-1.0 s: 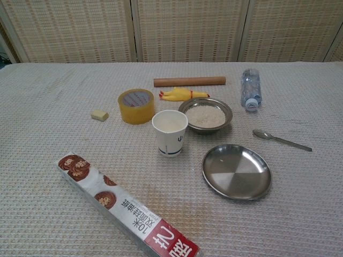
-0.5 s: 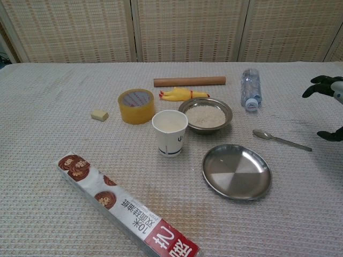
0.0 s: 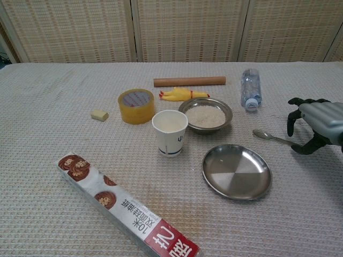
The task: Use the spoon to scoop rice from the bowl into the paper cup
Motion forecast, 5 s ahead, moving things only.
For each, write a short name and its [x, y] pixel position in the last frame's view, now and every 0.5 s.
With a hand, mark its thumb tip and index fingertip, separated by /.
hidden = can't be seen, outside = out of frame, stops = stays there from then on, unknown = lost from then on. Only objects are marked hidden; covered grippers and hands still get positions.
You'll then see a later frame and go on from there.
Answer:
metal spoon: [281, 140] [281, 140] [281, 142] [281, 142] [282, 141] [282, 137] [282, 133] [279, 114] [250, 87] [228, 93] [222, 104]
five-fingered robot hand: [292, 147]/[290, 135] [283, 145]/[281, 137] [279, 146]/[278, 139] [278, 146]/[278, 140] [280, 144]/[279, 138] [279, 141]/[279, 134] [279, 137]/[279, 131] [277, 118]/[277, 112] [251, 91]/[248, 85] [231, 95]/[227, 90] [225, 106]/[222, 101]

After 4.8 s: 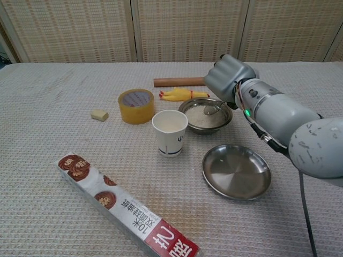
metal spoon: [223, 103] [221, 105] [222, 108] [227, 109] [221, 103] [205, 99] [194, 105] [186, 107] [179, 105] [181, 100] [207, 97]
five-fingered robot hand: [227, 104]/[223, 100] [223, 108]/[220, 103] [222, 112]/[220, 106] [228, 113]/[226, 108] [220, 106]/[219, 101] [206, 103]/[204, 98] [195, 109]/[193, 103] [190, 110]/[185, 105] [185, 108]/[178, 103] [186, 103]/[179, 98] [208, 102]/[204, 95]

